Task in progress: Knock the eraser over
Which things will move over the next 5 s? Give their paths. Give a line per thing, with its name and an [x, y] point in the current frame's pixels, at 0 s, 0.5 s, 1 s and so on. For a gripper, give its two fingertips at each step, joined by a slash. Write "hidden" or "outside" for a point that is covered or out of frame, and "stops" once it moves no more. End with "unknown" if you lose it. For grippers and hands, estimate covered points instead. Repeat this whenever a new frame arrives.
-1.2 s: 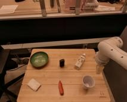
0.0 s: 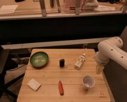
robot's right gripper: [98, 73]/[94, 59] [98, 73]/[94, 59] [94, 72]/[90, 58] [87, 70]/[82, 56] [81, 69]/[76, 56] [77, 68]/[72, 56] [75, 68]/[70, 56] [74, 68]/[69, 56] [71, 66]/[68, 59] [69, 62]/[68, 61] [64, 62]/[64, 61]

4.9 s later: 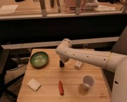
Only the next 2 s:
robot's right gripper: [64, 62]/[64, 61] [62, 62]/[61, 61] [60, 62]/[59, 61] [58, 62]/[58, 61] [57, 62]/[56, 61]

